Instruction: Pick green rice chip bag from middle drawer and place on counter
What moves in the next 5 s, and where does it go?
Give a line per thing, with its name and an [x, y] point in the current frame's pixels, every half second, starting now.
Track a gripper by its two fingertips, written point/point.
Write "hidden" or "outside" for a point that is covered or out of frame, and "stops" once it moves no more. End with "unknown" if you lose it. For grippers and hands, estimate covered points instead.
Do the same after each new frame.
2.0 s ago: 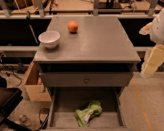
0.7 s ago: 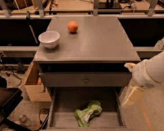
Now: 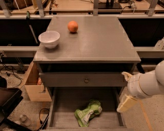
robot gripper: [122, 73]/[118, 111] [119, 75]/[115, 112] [108, 79]/[107, 115] [100, 86]/[101, 118] [94, 89]/[97, 118] [93, 91]/[97, 120] [92, 96]/[96, 125] [92, 99]/[96, 127] [90, 99]/[96, 128] [89, 98]/[93, 127] [88, 97]/[93, 126]

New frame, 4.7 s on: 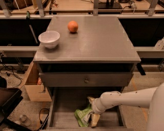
robot gripper: [88, 97]/[93, 126] [89, 97]/[93, 125] [89, 96]/[94, 124] [89, 95]/[93, 123] [88, 96]/[91, 123] [87, 99]/[90, 123] [86, 103]/[88, 121] [86, 106]/[86, 118] [86, 106]/[86, 117] [85, 107]/[86, 117] [84, 107]/[85, 117]

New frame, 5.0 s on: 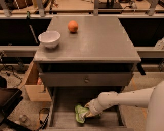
green rice chip bag: [87, 112] [93, 105] [98, 99] [109, 96] [114, 94] [118, 81] [120, 61] [116, 48] [107, 46] [104, 41] [104, 37]
robot gripper: [84, 107]/[85, 117] [90, 99]/[91, 111] [96, 92]/[98, 105] [107, 89]/[109, 104] [114, 87]/[115, 103] [118, 74]/[118, 89] [120, 54]/[121, 69] [115, 41]/[117, 55] [106, 40]/[109, 52] [104, 34]/[108, 47] [104, 31]/[108, 43]

